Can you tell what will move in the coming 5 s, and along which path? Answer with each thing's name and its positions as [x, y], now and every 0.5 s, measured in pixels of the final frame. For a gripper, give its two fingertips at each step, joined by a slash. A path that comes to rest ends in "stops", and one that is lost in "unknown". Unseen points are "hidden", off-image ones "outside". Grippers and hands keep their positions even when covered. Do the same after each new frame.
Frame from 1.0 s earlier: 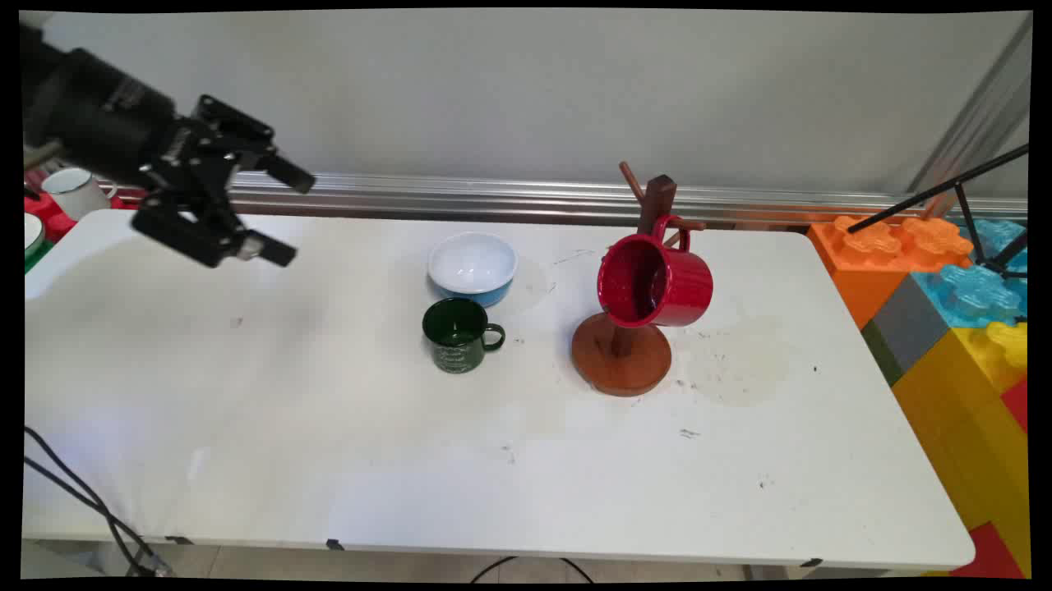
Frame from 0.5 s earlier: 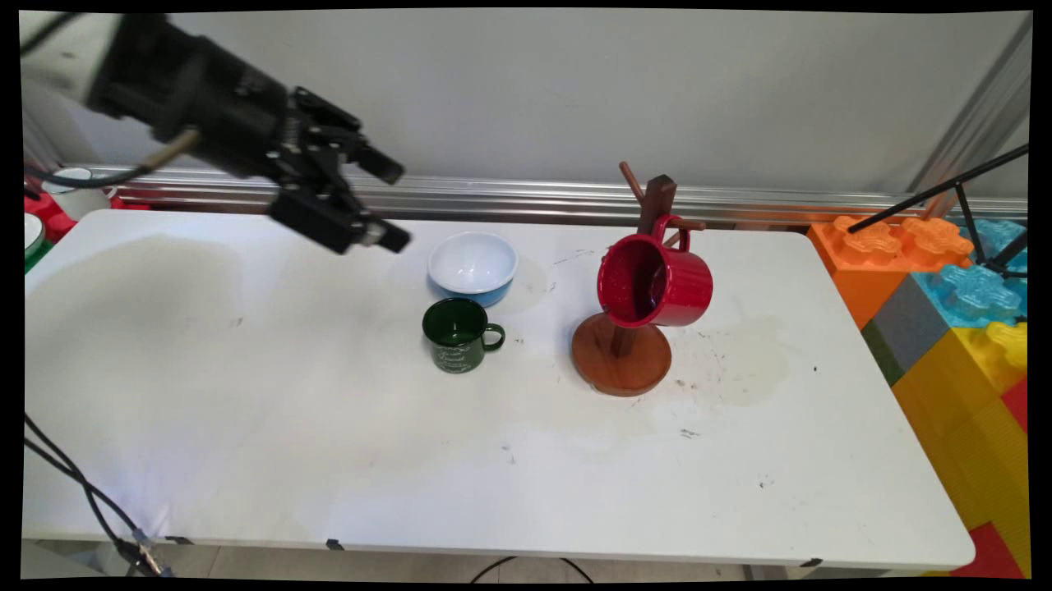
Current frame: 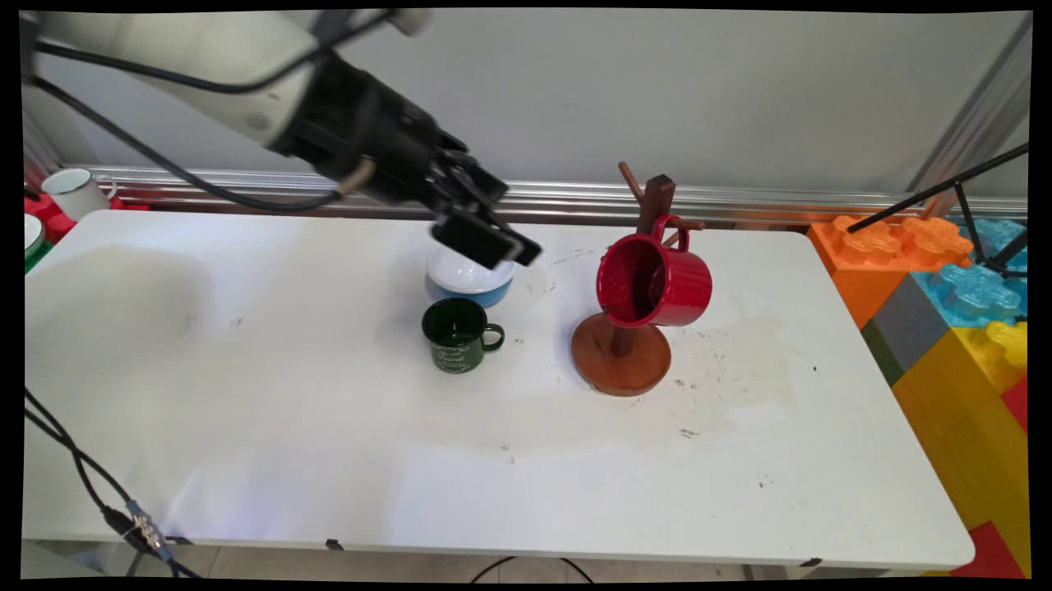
red mug: [654, 279] [654, 279] [654, 279] [654, 279] [655, 279] [660, 276] [666, 274] [675, 265] [666, 279] [601, 273] [502, 281]
black robot gripper: [503, 192]/[536, 254] [579, 231]/[623, 287] [628, 271]/[676, 325] [648, 283]/[697, 337] [658, 285]/[704, 336] [671, 294]/[698, 323] [684, 302]/[692, 310] [693, 297]/[701, 305] [681, 314]/[689, 322] [608, 312]/[615, 320] [500, 318]/[505, 327]

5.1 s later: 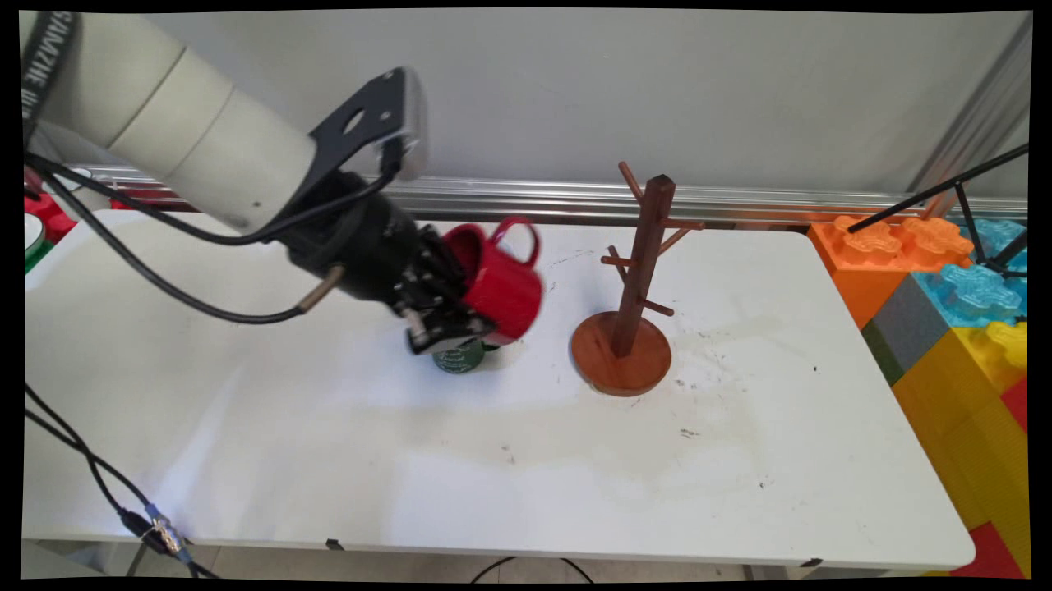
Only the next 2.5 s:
red mug: [488, 282] [418, 319] [412, 354] [420, 388] [430, 414] [439, 424]
black robot gripper: [485, 318]/[490, 328] [407, 354]/[410, 364] [397, 386]/[398, 396] [404, 418]/[403, 426] [413, 443]/[410, 451] [424, 455]/[419, 463]

